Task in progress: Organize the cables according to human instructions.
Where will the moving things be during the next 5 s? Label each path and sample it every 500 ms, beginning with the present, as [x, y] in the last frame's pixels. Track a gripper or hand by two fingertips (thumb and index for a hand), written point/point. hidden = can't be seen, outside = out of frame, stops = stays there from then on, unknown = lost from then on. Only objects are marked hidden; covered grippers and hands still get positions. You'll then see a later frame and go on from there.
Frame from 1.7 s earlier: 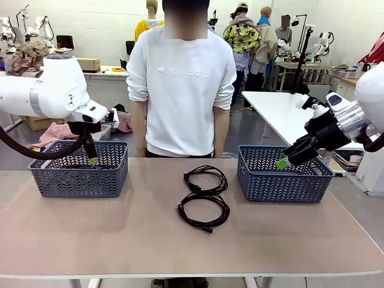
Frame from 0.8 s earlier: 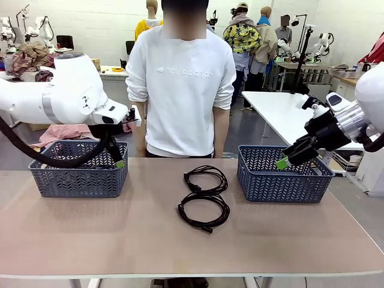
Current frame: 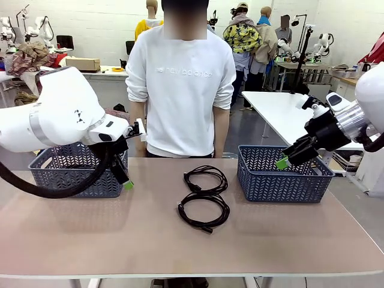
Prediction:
hand on the right: [215, 167]/[217, 175] [230, 159]/[235, 167] [246, 150]/[254, 160] [259, 143]/[269, 154] [261, 145]/[271, 154] [264, 147]/[273, 155] stops
robot's right gripper: [284, 155]/[278, 166] [284, 155]/[278, 166] [284, 155]/[278, 166] [284, 155]/[278, 166] [284, 155]/[278, 166] [283, 156]/[277, 166] [253, 172]/[245, 186] [225, 188]/[215, 205] [220, 189]/[210, 207] [220, 188]/[209, 206] [215, 194]/[205, 213]

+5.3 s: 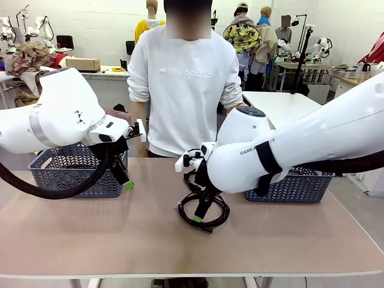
thick coiled black cable: [203, 211] [203, 211] [203, 211] [203, 211] [203, 211] [203, 211] [200, 209] [199, 203] [216, 178] [239, 159] [256, 150]
hand on the right: [265, 148]/[274, 155] [265, 148]/[274, 155] [263, 148]/[272, 155] [262, 148]/[271, 155] [262, 148]/[270, 155] [261, 148]/[269, 155] [260, 148]/[269, 155] [258, 144]/[266, 152] [252, 133]/[261, 140] outside outside
robot's right gripper: [207, 201]/[196, 220] [199, 207]/[188, 227] [197, 211]/[187, 230] [196, 213]/[187, 232] [195, 214]/[187, 231] [192, 220]/[188, 228] [190, 223]/[189, 224] [189, 220]/[188, 222] [214, 190]/[213, 193] [247, 171]/[248, 174] [263, 163]/[263, 165]

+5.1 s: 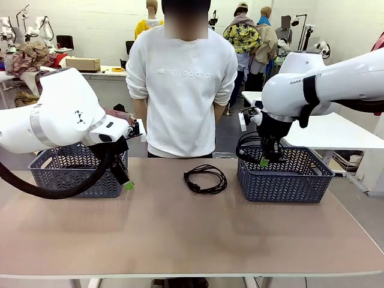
thick coiled black cable: [259, 148] [260, 148] [266, 149] [271, 151] [275, 154] [273, 165] [272, 178] stops
robot's right gripper: [263, 163]/[263, 165] [262, 163]/[263, 166] [268, 163]/[269, 165] [276, 164]/[277, 166] [278, 166]/[278, 168] [276, 161]/[280, 170] [277, 154]/[282, 168] [277, 155]/[282, 169] [277, 155]/[282, 169] [276, 147]/[277, 162] [267, 154]/[262, 167]

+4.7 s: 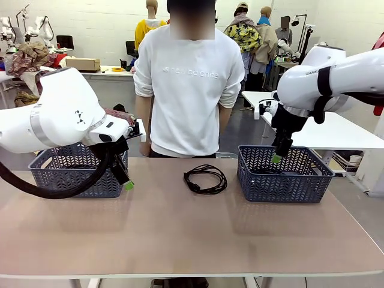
hand on the left: [149, 154]/[145, 156] [148, 157]/[145, 162] [148, 156]/[145, 161] [129, 141]/[122, 147] [110, 133]/[101, 141] [111, 141]/[104, 152] [112, 143]/[105, 153] [112, 146]/[105, 155] [114, 145]/[107, 154] stops
robot's left gripper: [130, 187]/[125, 170] [130, 187]/[125, 170] [130, 186]/[125, 170] [130, 186]/[125, 170] [130, 186]/[125, 170] [130, 186]/[125, 170] [132, 183]/[129, 165] [151, 169]/[158, 151] [167, 176]/[180, 160] stops
robot's right gripper: [275, 148]/[274, 162] [262, 156]/[256, 169] [257, 161]/[251, 175] stops

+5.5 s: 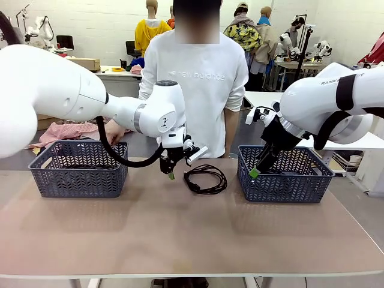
thin coiled black cable: [205, 179] [205, 179] [205, 179] [205, 179] [205, 179] [205, 179] [206, 179] [206, 176] [200, 161] [181, 149] [143, 141]
hand on the left: [115, 144]/[109, 154] [115, 145]/[109, 155] [116, 146]/[110, 156] [116, 146]/[111, 157] [115, 146]/[109, 156] [114, 146]/[107, 156] [113, 146]/[106, 155] [114, 146]/[107, 155] [129, 135]/[120, 142] [137, 128]/[127, 134] outside
robot's left gripper: [172, 177]/[189, 165] [177, 180]/[196, 172] [180, 183]/[200, 176] [178, 183]/[197, 177] [178, 182]/[197, 176] [181, 185]/[194, 181] [187, 184]/[190, 183] [188, 184]/[190, 183] [188, 172]/[190, 171] [169, 156]/[171, 155] [127, 144]/[129, 142]

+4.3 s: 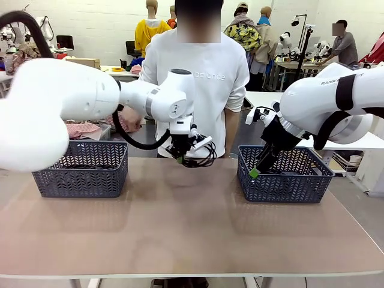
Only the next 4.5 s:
thin coiled black cable: [196, 152] [158, 144] [120, 137] [101, 138] [95, 144] [95, 158] [95, 171] stops
hand on the left: [137, 128]/[127, 134] outside outside outside outside outside outside [156, 160]/[152, 167] [156, 161]/[152, 168] [155, 163]/[152, 170]
robot's left gripper: [180, 161]/[181, 160] [146, 147]/[148, 145] [103, 147]/[104, 146] [84, 151]/[85, 150] [85, 159]/[86, 157] [84, 162]/[88, 155] [85, 164]/[90, 152] [84, 166]/[90, 151] stops

